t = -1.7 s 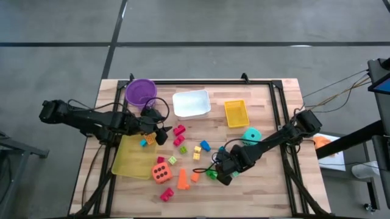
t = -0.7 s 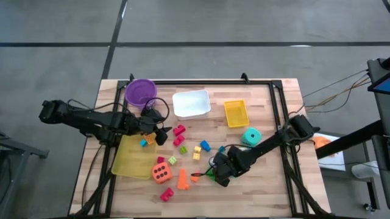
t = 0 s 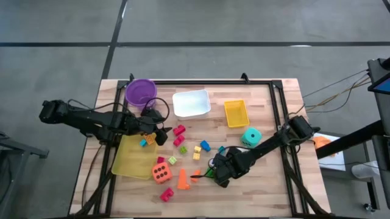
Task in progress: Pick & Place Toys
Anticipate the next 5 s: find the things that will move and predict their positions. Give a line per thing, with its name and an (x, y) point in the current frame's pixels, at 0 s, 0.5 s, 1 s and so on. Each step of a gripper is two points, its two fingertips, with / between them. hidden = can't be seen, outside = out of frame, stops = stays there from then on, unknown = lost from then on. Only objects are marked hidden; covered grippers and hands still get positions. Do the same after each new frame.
blue card deck: (219, 162) (220, 155) (227, 142) (235, 122) (237, 112) (236, 111) (235, 112) stops
robot's right gripper: (220, 171)/(225, 161) (221, 165)/(226, 155) (227, 151)/(234, 141) (233, 129)/(241, 122) (236, 112)/(246, 107) (234, 114)/(243, 109) (234, 117)/(242, 112) (233, 119)/(242, 113) stops

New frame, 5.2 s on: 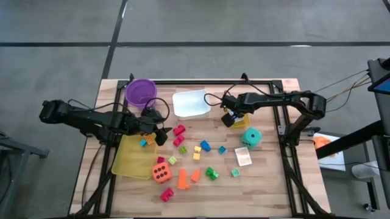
robot's right gripper: (230, 118)/(239, 111) (234, 120)/(242, 112) (239, 133)/(247, 124) (244, 142)/(252, 132) (243, 143)/(250, 133) (244, 145)/(251, 134) (249, 149)/(256, 137) (246, 146)/(254, 134) (248, 143)/(255, 131) stops

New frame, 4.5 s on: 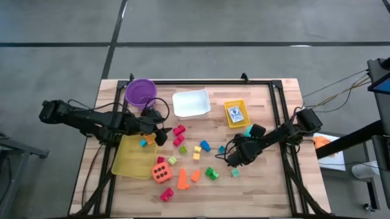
large teal die: (252, 135) (252, 135) (252, 134) (248, 130) (237, 120) (225, 111) (211, 102) (197, 96) (196, 100) (197, 103) (198, 104)
robot's right gripper: (249, 142)/(254, 134) (250, 142)/(254, 134) (249, 142)/(254, 134) (250, 140)/(255, 133) (243, 134)/(249, 127) (227, 118)/(232, 111) (210, 107)/(212, 98) (199, 102)/(199, 94) (198, 104)/(197, 97) (199, 107)/(198, 100) (202, 110)/(201, 103)

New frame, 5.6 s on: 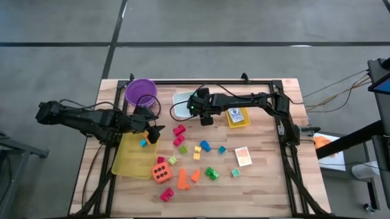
robot's left gripper: (159, 118)/(165, 126) (159, 118)/(165, 126) (159, 118)/(165, 126) (163, 122)/(168, 131) (169, 125)/(175, 134) (169, 131)/(174, 140) (174, 135)/(179, 144) (176, 137)/(181, 145) (175, 137)/(181, 146) (175, 141)/(178, 146) (176, 141)/(178, 145)
robot's right gripper: (201, 111)/(200, 104) (201, 113)/(201, 100) (200, 110)/(200, 95) (205, 113)/(210, 98) (212, 136)/(217, 120) (219, 134)/(225, 119) stops

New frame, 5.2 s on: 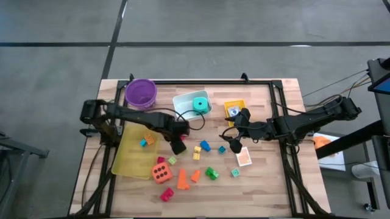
pink toy block: (179, 139) (161, 140) hidden hidden hidden hidden hidden hidden hidden hidden (145, 154)
robot's left gripper: (175, 139)/(177, 143) (157, 142)/(159, 146) (136, 151)/(138, 155) (131, 156)/(135, 159) (139, 157)/(142, 159) (140, 155)/(143, 159) stops

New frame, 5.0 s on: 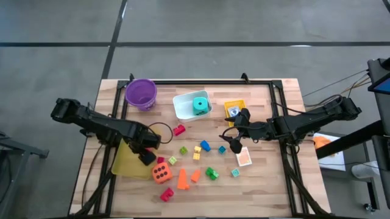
robot's left gripper: (140, 153)/(144, 159) (151, 146)/(155, 152) (161, 132)/(167, 141) (169, 127)/(175, 136) (176, 124)/(182, 134) (175, 123)/(181, 133) (177, 125)/(182, 134) (178, 129)/(181, 134) (177, 131)/(179, 135) (177, 128)/(178, 129) (167, 126)/(168, 127)

